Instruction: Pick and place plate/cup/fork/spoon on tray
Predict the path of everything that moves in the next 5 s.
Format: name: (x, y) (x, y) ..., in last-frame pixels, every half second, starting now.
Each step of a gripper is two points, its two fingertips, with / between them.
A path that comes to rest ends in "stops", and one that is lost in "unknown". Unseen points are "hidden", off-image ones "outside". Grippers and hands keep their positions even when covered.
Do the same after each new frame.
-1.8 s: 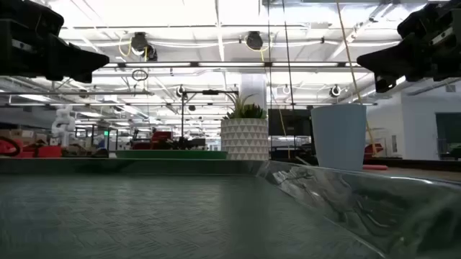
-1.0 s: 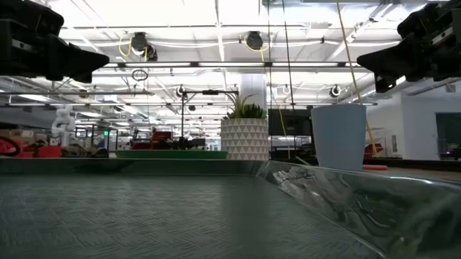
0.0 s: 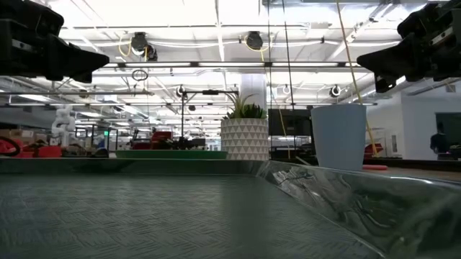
robot's left gripper: (107, 61)/(105, 60) (107, 61)/(105, 60) (107, 60)/(105, 59) (106, 30)/(104, 29) outside outside outside (199, 0)/outside outside outside outside
robot's right gripper: (359, 69)/(359, 69) (359, 69)/(359, 69) (359, 69)/(359, 69) (359, 68)/(359, 68) (356, 54)/(356, 54) (356, 54)/(356, 54) (359, 73)/(359, 73) (344, 38)/(344, 38) (334, 62)/(329, 66) (350, 103)/(340, 104) (341, 113)/(339, 113)

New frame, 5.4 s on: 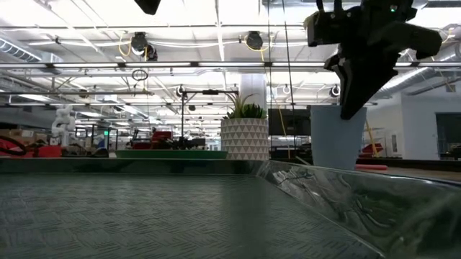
light blue plastic cup: (336, 139) (297, 105) (256, 61) (206, 23) (158, 7) (164, 9) (169, 11) (180, 10) (182, 15) (184, 15) (190, 10)
robot's right gripper: (339, 117)/(339, 117) (308, 89)/(308, 89) (263, 36)/(263, 36) outside outside outside outside outside outside outside outside

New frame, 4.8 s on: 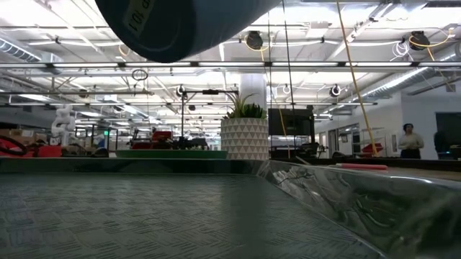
light blue plastic cup: (184, 13) (194, 9) (188, 24) (190, 58) (202, 64) (203, 61) (197, 50) (198, 50) (199, 49) (193, 41) (186, 35)
robot's left gripper: outside outside outside outside (175, 4)/outside (143, 20)/outside (133, 29)/(124, 4) (114, 3)/outside (148, 38)/outside (166, 64)/(162, 37) (185, 73)/(191, 56)
robot's right gripper: outside outside outside (222, 36)/(222, 36) (223, 50)/(223, 50) (223, 33)/(223, 33) (210, 18)/(210, 18) (211, 19)/(211, 19) (212, 20)/(212, 20) (212, 13)/(212, 13) outside

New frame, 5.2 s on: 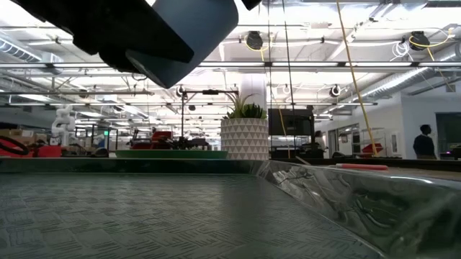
light blue plastic cup: (184, 33) (180, 22) hidden (63, 1) (87, 7) (125, 12) (164, 16) (190, 49) (214, 89) (237, 129) (234, 130)
robot's left gripper: (184, 74)/(190, 59) (179, 61)/(180, 48) outside (86, 0)/outside (96, 39)/(96, 16) (139, 42)/(146, 20) (175, 50)/(185, 30) (170, 54)/(179, 36) (143, 64)/(146, 41) (144, 68)/(150, 49) (147, 71)/(154, 52)
robot's right gripper: outside outside outside outside outside outside outside (201, 4)/(201, 5) (230, 64)/(230, 64) (246, 103)/(246, 103) (248, 103)/(247, 104)

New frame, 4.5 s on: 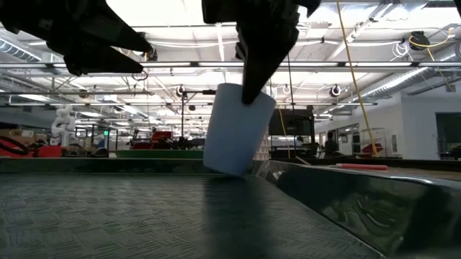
light blue plastic cup: (237, 129) (234, 130) (230, 131) stops
green plastic plate: (171, 155) (171, 155) (171, 155) (171, 155) (171, 155) (171, 155) (161, 138) (141, 103) (99, 61) (74, 66) (71, 85)
robot's left gripper: (144, 68)/(150, 49) (147, 71)/(154, 52) (147, 72)/(153, 54) (159, 92)/(162, 91) (159, 141)/(157, 148) (157, 160)/(154, 171) (150, 157)/(150, 158) (132, 94)/(131, 94) outside outside outside
robot's right gripper: (246, 103)/(246, 103) (248, 103)/(247, 104) (235, 85)/(234, 89) (256, 20)/(253, 26) (323, 13)/(312, 19) outside/(331, 6) outside/(335, 5) outside/(335, 5) outside/(336, 6) outside outside

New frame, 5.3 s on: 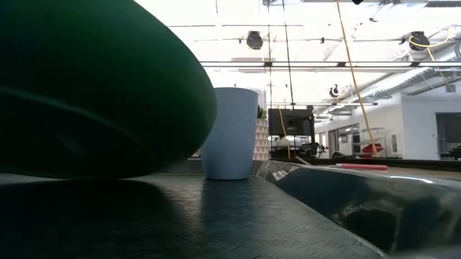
green plastic plate: (71, 92) (71, 110) (72, 140) (72, 155) stops
robot's left gripper: outside outside outside outside outside (152, 24)/(146, 24) (136, 66)/(133, 68) stops
robot's right gripper: outside outside outside outside (321, 51)/(320, 52) (320, 108)/(322, 104) (320, 138)/(322, 134) (330, 155)/(333, 149) (339, 164)/(342, 160) (339, 166)/(339, 165) (335, 163)/(337, 164)

